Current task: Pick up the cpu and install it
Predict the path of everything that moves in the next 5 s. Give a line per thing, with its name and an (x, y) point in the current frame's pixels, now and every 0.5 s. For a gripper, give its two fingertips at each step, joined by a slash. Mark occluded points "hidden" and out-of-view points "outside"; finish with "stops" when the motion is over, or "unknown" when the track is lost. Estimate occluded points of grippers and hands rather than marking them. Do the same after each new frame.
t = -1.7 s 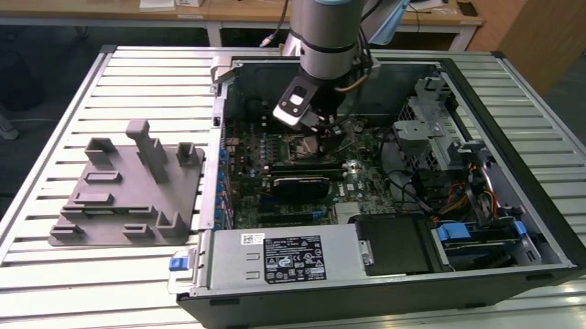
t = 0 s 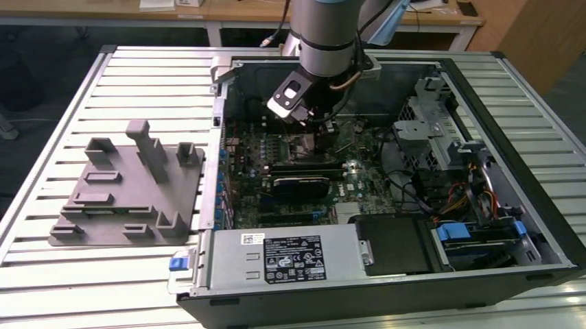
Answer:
square silver CPU: (323, 143) (322, 143) (320, 143) (318, 143) (316, 145) (314, 146) stops

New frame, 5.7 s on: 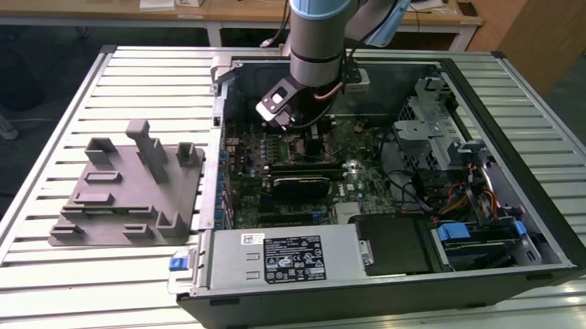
gripper: (308, 162)/(305, 142) (308, 159)/(306, 139) (308, 158)/(306, 139) (308, 158)/(306, 140) (308, 154)/(306, 144) (307, 151)/(307, 148) (307, 149)/(307, 149) (307, 149)/(307, 149) (309, 149)/(309, 149) (310, 144)/(310, 143) (311, 138)/(311, 138)

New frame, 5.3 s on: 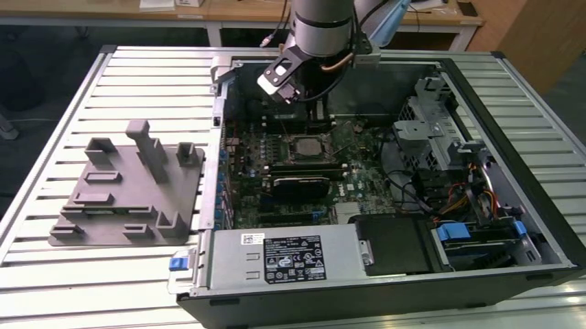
gripper: (311, 136)/(311, 136) (311, 135)/(311, 135) (311, 135)/(311, 135) (312, 135)/(312, 135) (313, 135)/(313, 135) (314, 133)/(314, 133) (314, 132)/(314, 132) (316, 132)/(316, 132) (322, 132)/(322, 132) (328, 132)/(328, 132) (335, 132)/(335, 132)

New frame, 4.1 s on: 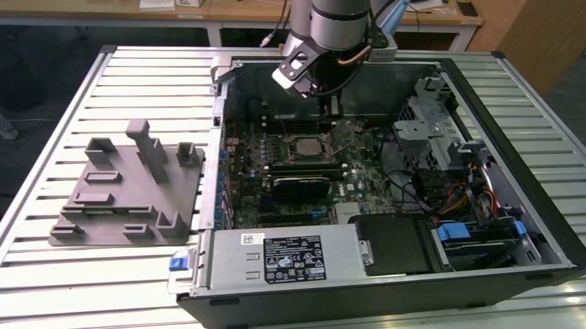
gripper: (323, 132)/(323, 132) (330, 132)/(330, 132) (336, 132)/(336, 132) (340, 132)/(340, 132) (340, 130)/(340, 130) (342, 130)/(342, 130) (350, 130)/(349, 130) (357, 130)/(357, 129) (364, 129)/(364, 129) (366, 131)/(366, 131) (365, 134)/(365, 134)

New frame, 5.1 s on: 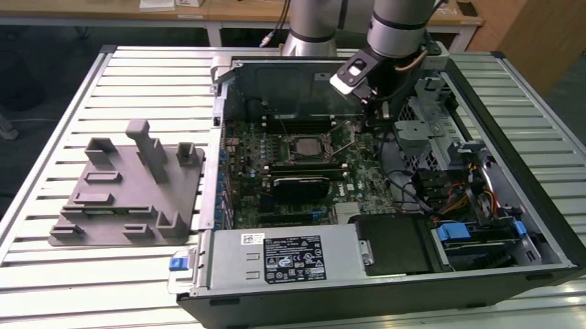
metal CPU socket load plate: (340, 138) (340, 138) (340, 138) (339, 137) (335, 136) (331, 134) (327, 133) (317, 137) (311, 143) stops
gripper: (364, 135)/(364, 135) (364, 137)/(363, 137) (359, 138)/(359, 137) (354, 138)/(354, 137) (347, 138)/(347, 138) (341, 138)/(341, 138) (336, 138)/(336, 138) (330, 138)/(330, 138) (325, 138)/(325, 138) (318, 139)/(318, 139) (311, 142)/(311, 142)

